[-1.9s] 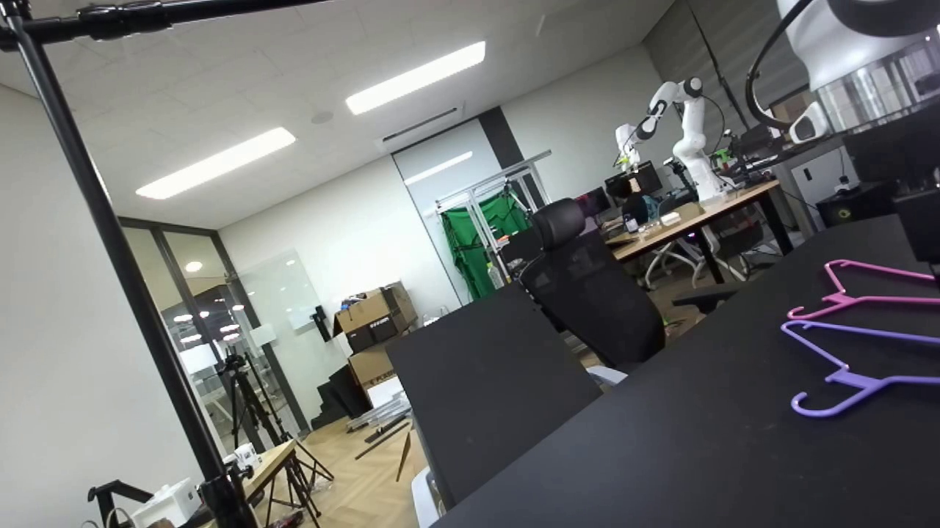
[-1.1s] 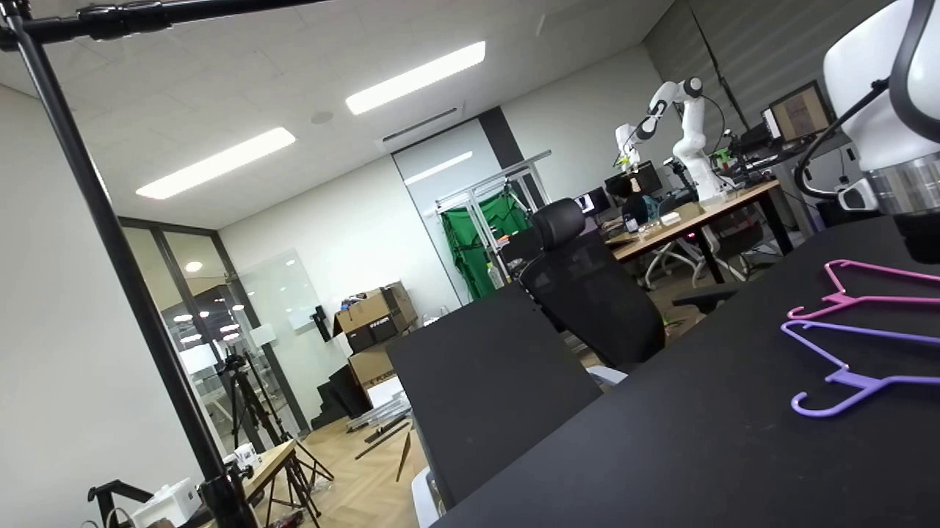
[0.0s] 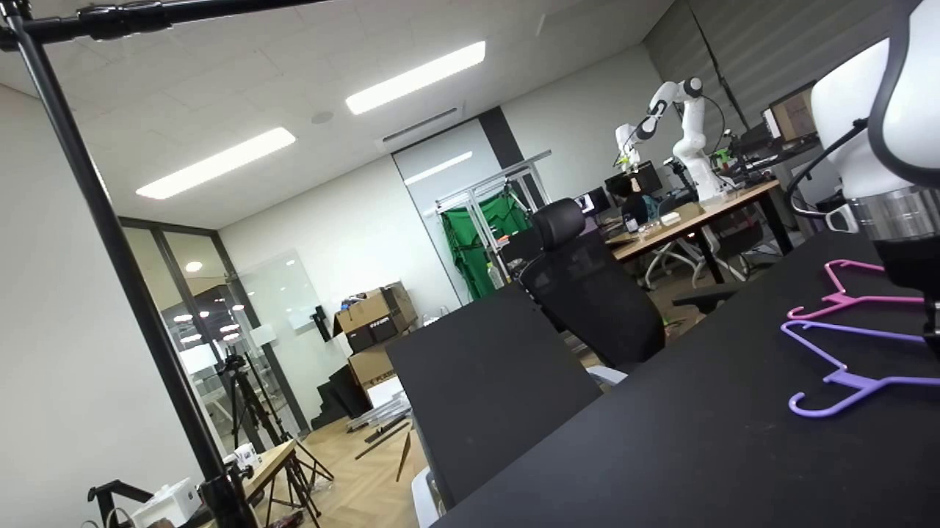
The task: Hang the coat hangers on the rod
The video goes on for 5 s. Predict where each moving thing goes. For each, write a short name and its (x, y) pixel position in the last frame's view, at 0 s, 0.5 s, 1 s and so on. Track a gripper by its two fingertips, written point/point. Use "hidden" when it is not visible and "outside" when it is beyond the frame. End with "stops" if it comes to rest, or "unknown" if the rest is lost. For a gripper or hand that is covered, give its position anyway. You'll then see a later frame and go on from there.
purple coat hanger: (886, 367) (868, 354) (850, 342) (814, 299) (793, 259) (781, 224) (770, 188) (766, 179) (726, 150) (664, 95) (623, 38)
gripper: outside outside (924, 354)/(921, 356) (822, 300)/(818, 300) (784, 238)/(781, 234) (780, 172)/(778, 166) (790, 156)/(788, 150) (790, 157)/(789, 151) (754, 132)/(753, 125) (688, 72)/(688, 65) (652, 13)/(652, 5)

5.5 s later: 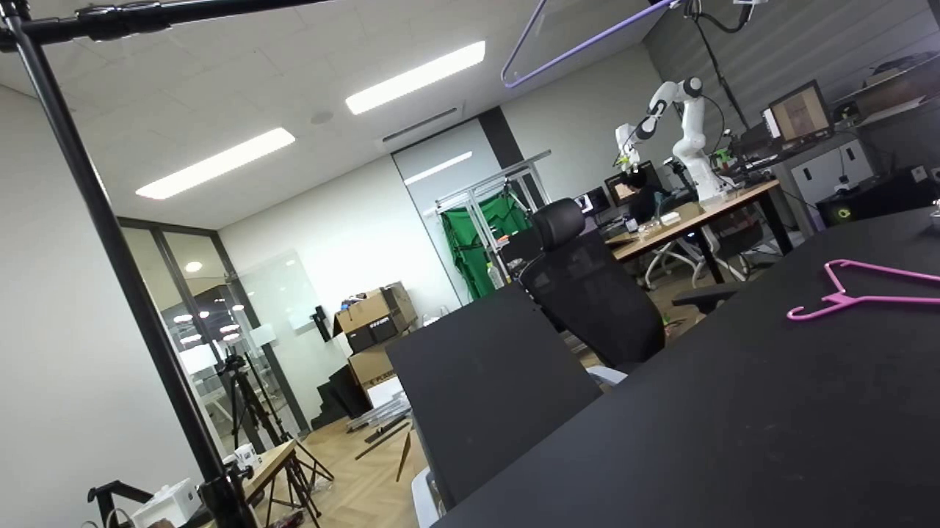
purple coat hanger: (595, 0) (593, 1) (593, 1) (592, 2) (588, 5) (578, 6) (561, 6) (553, 16) (555, 28) stops
gripper: outside outside outside outside outside outside outside (565, 6)/outside (568, 23)/(567, 13) (577, 32)/outside (623, 21)/outside

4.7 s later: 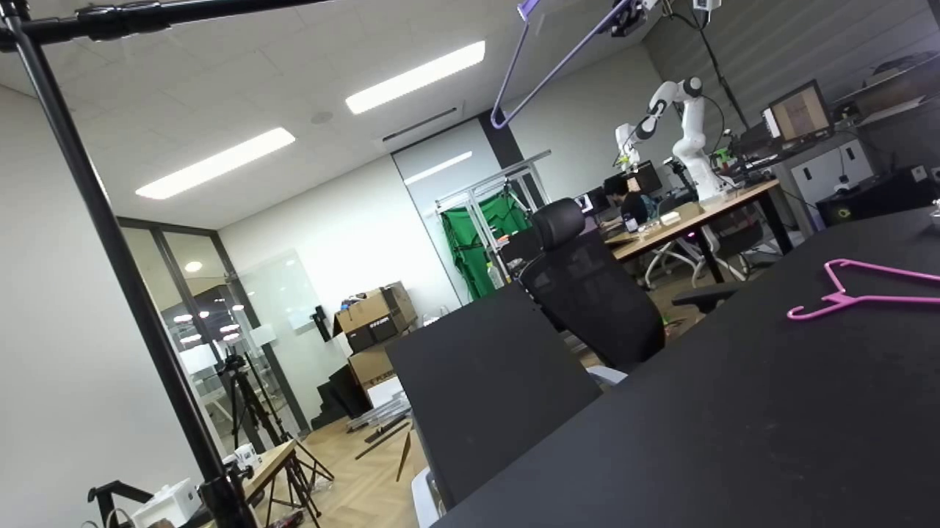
gripper: (596, 32)/outside (647, 31)/outside (700, 82)/(680, 62) (715, 101)/(694, 86) (715, 100)/(694, 86) (725, 108)/(703, 97) (792, 159)/(764, 162) (876, 212)/(845, 221) (898, 214)/(869, 222) (900, 225)/(875, 235) (922, 251)/(894, 265)

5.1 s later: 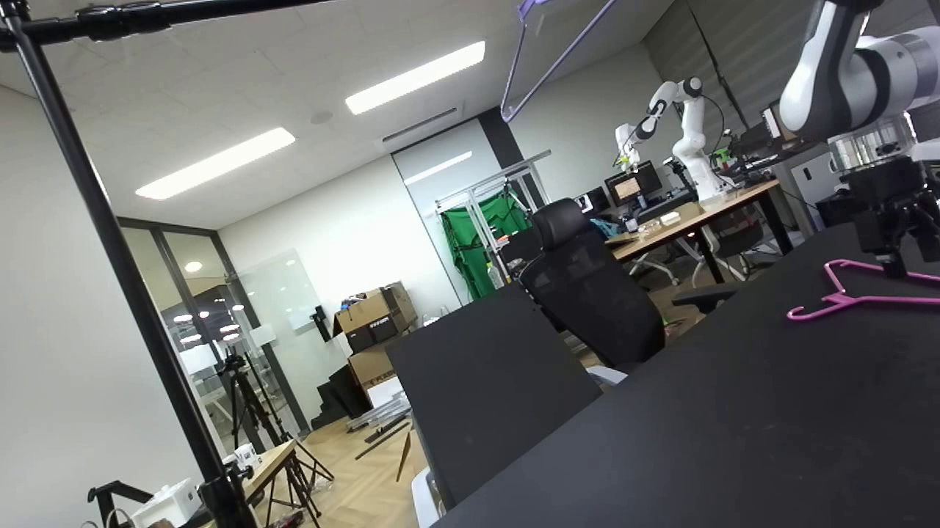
pink coat hanger: (875, 290) (875, 290) (877, 289) (878, 288) (859, 298) (836, 310) stops
gripper: (933, 258)/(900, 274) outside/(910, 300) (938, 290)/(917, 300) (923, 294)/(917, 297) (907, 294)/(901, 295) (846, 248)/(840, 246) (836, 182)/(831, 177) (838, 231)/(819, 220) (839, 274)/(810, 278) (871, 294)/(840, 313) (884, 312)/(869, 325)

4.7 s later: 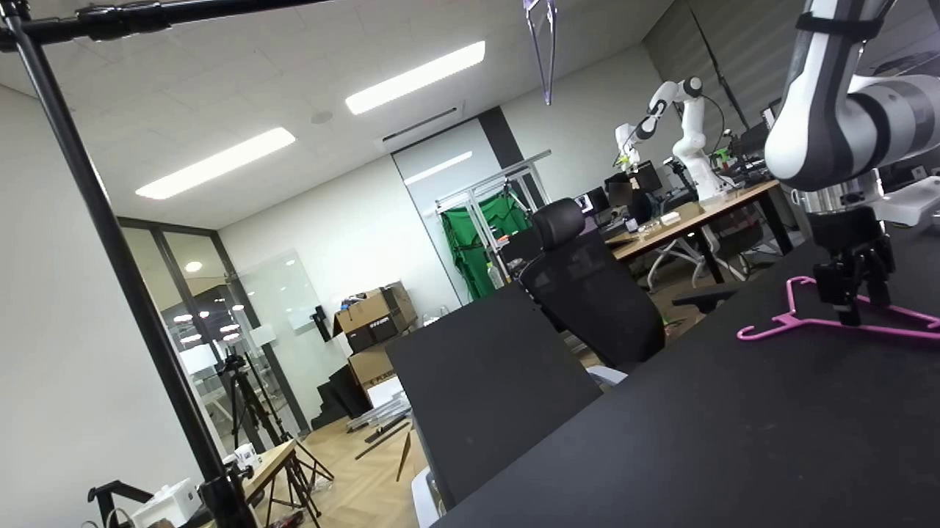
pink coat hanger: (834, 311) (839, 310) (840, 307) (815, 280) (788, 220) (759, 158) (731, 116) (729, 76) (725, 50) (721, 29) (721, 29)
gripper: (880, 302)/(854, 321) (882, 313)/(873, 322) (883, 317)/(881, 319) (840, 279)/(837, 279) (823, 203)/(821, 200) (784, 137)/(782, 132) (760, 88)/(759, 83) (768, 42)/(768, 37) (770, 12)/(770, 6) (766, 1)/outside (766, 1)/outside

